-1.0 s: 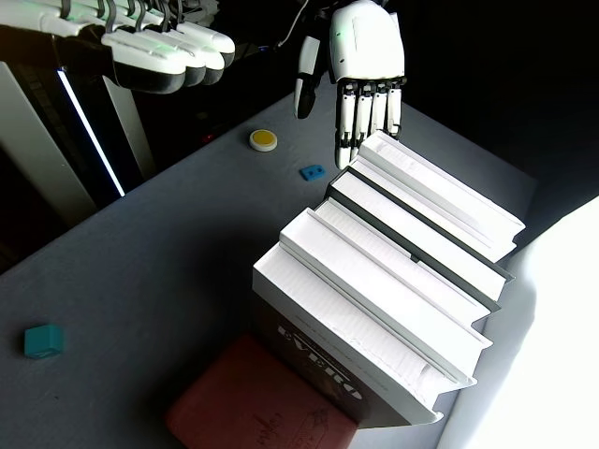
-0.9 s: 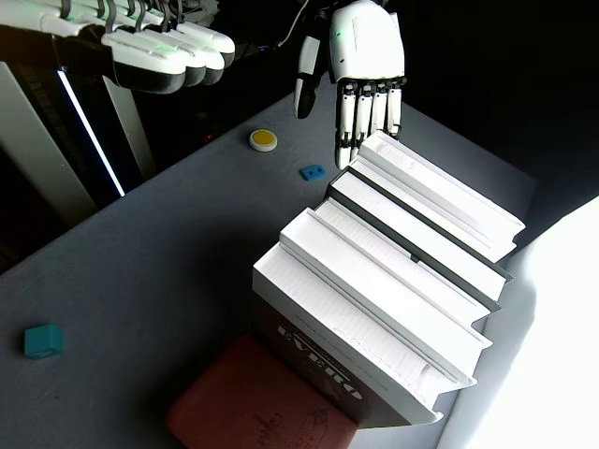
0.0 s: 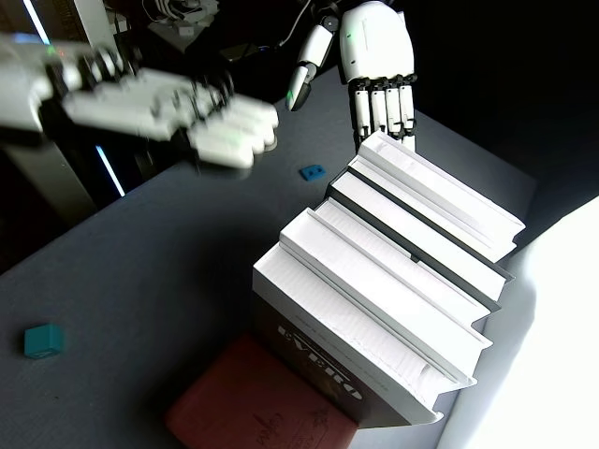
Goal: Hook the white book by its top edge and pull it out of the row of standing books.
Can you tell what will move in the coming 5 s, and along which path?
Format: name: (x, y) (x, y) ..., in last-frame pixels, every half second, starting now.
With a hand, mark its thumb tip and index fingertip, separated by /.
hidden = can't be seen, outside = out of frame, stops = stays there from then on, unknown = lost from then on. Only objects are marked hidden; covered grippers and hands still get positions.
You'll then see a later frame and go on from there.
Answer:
white hardcover book: (363, 320) (363, 320) (363, 320) (359, 316) (352, 310) (344, 304) (326, 287) (302, 271) (285, 259) (271, 267) (262, 272)
left robot hand: (187, 105)/(275, 118) (221, 128)/(313, 142) (245, 167)/(336, 187) (244, 184)/(328, 207) (231, 179)/(308, 201) (217, 173)/(287, 195) (194, 161)/(259, 181) (165, 154)/(229, 170) (147, 150)/(212, 159) (137, 178)/(196, 198) (128, 188)/(184, 213)

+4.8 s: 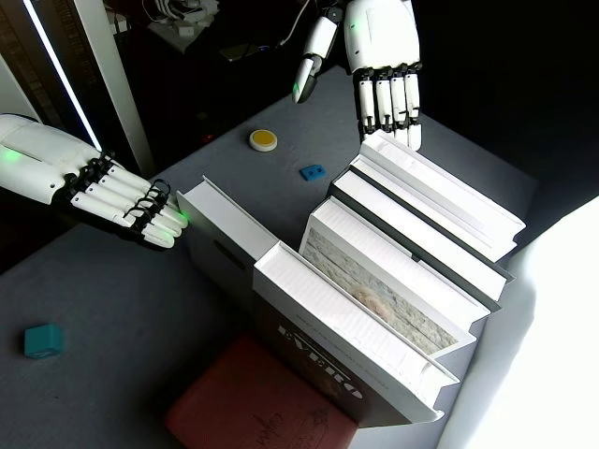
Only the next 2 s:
left robot hand: (131, 195)/(186, 222) (124, 177)/(181, 200) (129, 134)/(193, 150) (145, 89)/(218, 98) (168, 99)/(242, 107)
right robot hand: (296, 101)/(370, 149) (296, 102)/(370, 149) (297, 102)/(370, 149) (300, 102)/(373, 149) (308, 103)/(380, 149)

